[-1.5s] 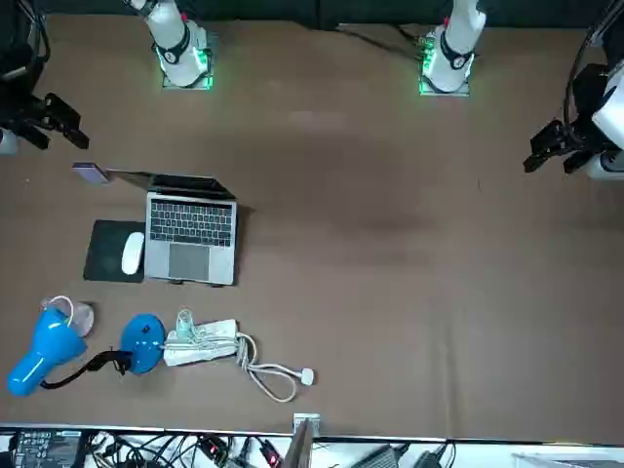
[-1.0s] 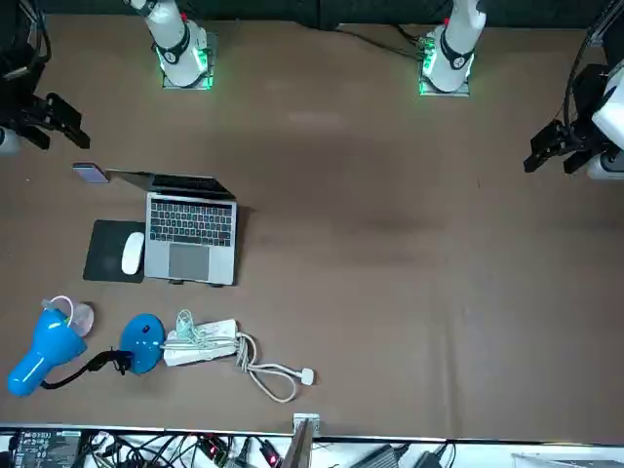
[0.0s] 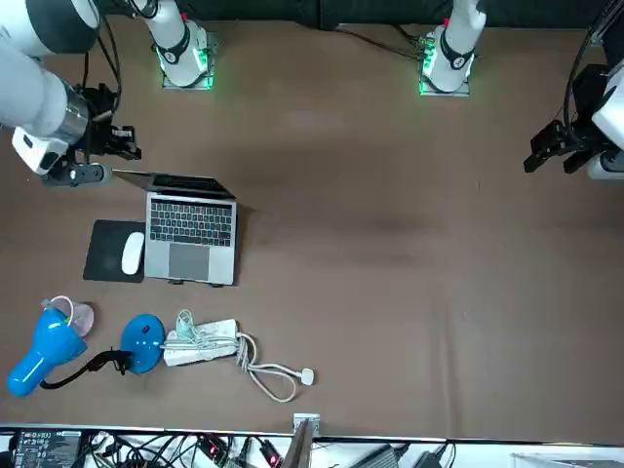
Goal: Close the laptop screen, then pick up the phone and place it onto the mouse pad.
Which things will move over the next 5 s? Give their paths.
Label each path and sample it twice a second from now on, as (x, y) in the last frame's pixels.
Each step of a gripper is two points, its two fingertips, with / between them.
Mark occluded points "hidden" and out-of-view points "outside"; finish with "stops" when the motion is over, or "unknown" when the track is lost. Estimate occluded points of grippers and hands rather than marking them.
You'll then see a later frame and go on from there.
left gripper: (139, 155)/(131, 157) (146, 165)/(139, 167) (152, 174)/(146, 176) (159, 186)/(154, 188) (164, 205)/(159, 207) (174, 220)/(169, 221) (185, 231)/(181, 233) (189, 234)/(185, 236) (168, 224)/(164, 226) (123, 204)/(118, 207) (84, 187)/(74, 190)

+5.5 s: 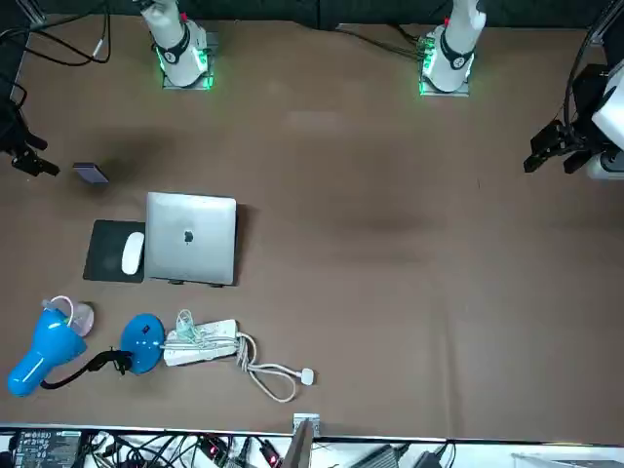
lavender phone: (91, 173) (91, 173) (91, 173) (91, 173) (91, 173) (91, 173) (91, 173) (77, 178) (78, 209) (91, 241) (95, 250)
left gripper: (59, 171)/(37, 174) (63, 155)/(49, 165) (71, 137)/(70, 164) (78, 142)/(74, 168) (84, 146)/(79, 172) (89, 152)/(84, 175) (91, 159)/(86, 175) (77, 166)/(74, 179) (78, 197)/(73, 210) (90, 226)/(85, 241) (95, 235)/(91, 250)

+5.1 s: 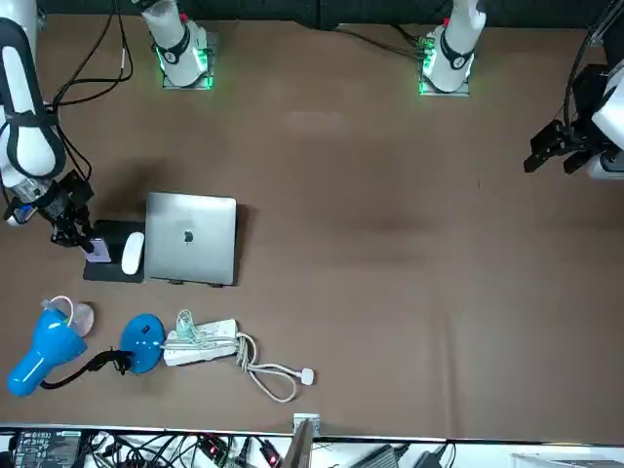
left gripper: (96, 236)/(92, 251) (97, 240)/(93, 254) (98, 242)/(94, 256) (101, 246)/(97, 260) (101, 247)/(97, 261) (102, 245)/(97, 262) (102, 234)/(94, 264) (95, 232)/(84, 261) (84, 215)/(75, 245) (50, 179)/(56, 206) (50, 165)/(52, 178)

